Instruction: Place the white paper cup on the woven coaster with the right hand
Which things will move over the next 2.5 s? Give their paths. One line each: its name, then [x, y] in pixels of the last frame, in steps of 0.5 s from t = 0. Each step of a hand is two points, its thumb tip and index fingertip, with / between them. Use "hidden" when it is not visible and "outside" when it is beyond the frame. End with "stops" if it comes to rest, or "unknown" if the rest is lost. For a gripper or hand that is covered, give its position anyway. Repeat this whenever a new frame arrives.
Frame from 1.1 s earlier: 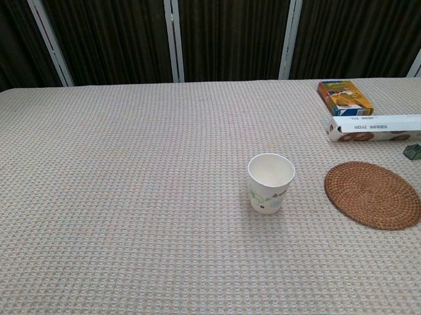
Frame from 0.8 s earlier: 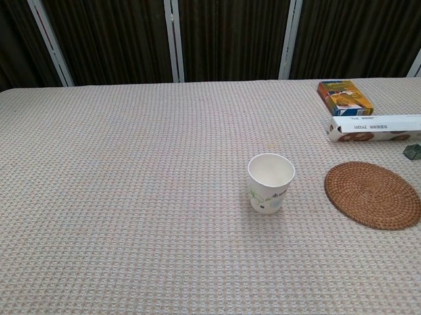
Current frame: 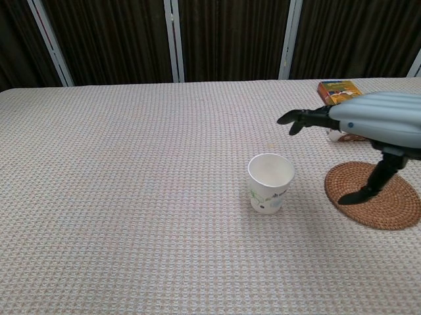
white paper cup: [270, 182] [270, 182] [273, 182] [325, 154] [373, 152] [383, 163]
right robot hand: [339, 201]/[278, 122] [286, 205]/[239, 143] [276, 191]/[249, 164] [326, 161]/[297, 134] [375, 160]/[344, 133] [399, 185]/[352, 133]

